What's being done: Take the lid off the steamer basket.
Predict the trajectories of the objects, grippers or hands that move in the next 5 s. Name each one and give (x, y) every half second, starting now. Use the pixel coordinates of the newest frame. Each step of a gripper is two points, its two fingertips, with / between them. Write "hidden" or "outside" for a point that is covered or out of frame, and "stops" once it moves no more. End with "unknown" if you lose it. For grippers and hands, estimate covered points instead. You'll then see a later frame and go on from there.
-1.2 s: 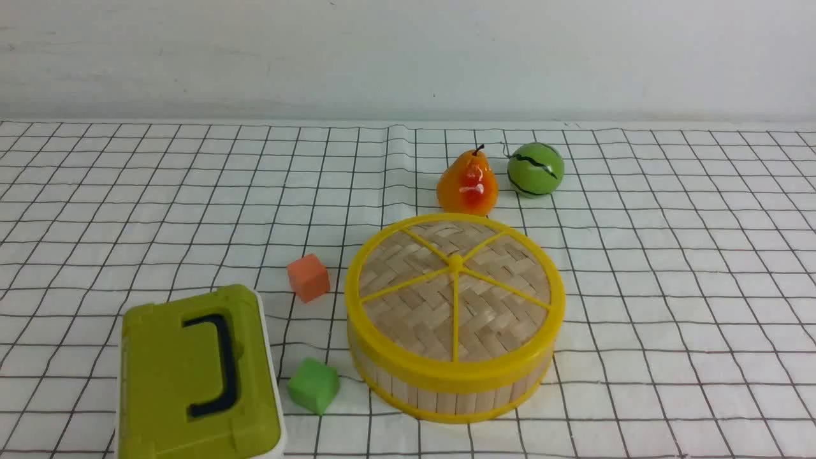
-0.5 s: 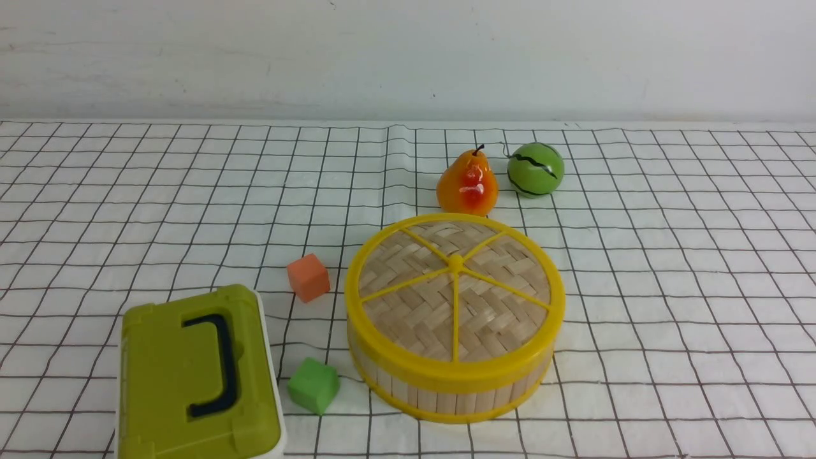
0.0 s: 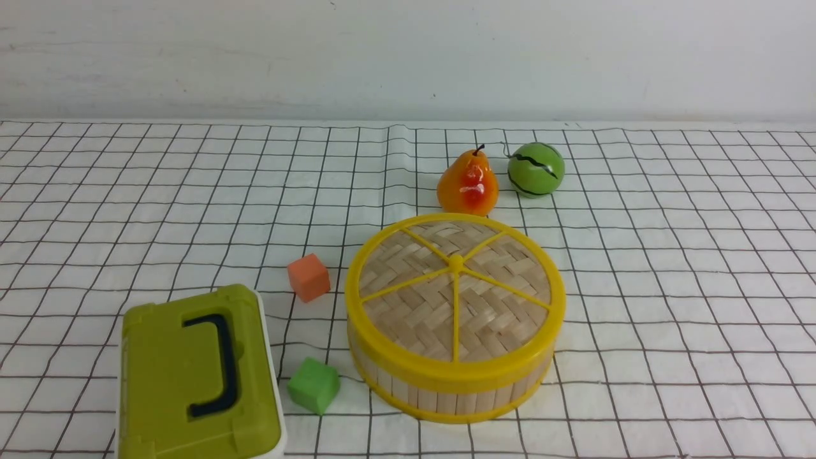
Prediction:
woven steamer lid with yellow rim: (455, 298) (455, 298) (455, 298) (455, 298) (455, 298) (455, 298) (455, 298) (483, 269) (618, 230) (686, 277) (666, 315)
robot's right gripper: outside outside outside outside (771, 301)/(772, 301) (550, 239)/(562, 230) (442, 264)/(472, 239) (449, 259)/(458, 252) (633, 136)/(645, 130) (685, 256)/(696, 253) (662, 282)/(673, 279)

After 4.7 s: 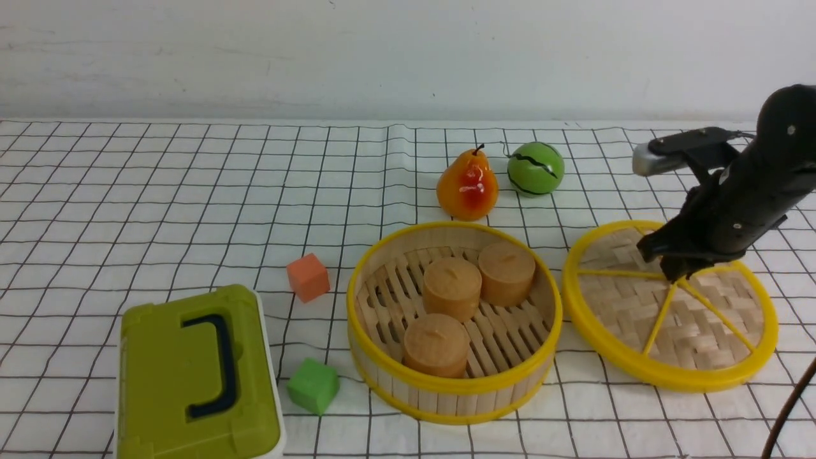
woven steamer lid with yellow rim: (669, 305) (664, 321) stops
robot's right gripper: (669, 268)/(680, 265) (660, 287)/(680, 282) (770, 162)/(788, 159) outside outside outside outside stops

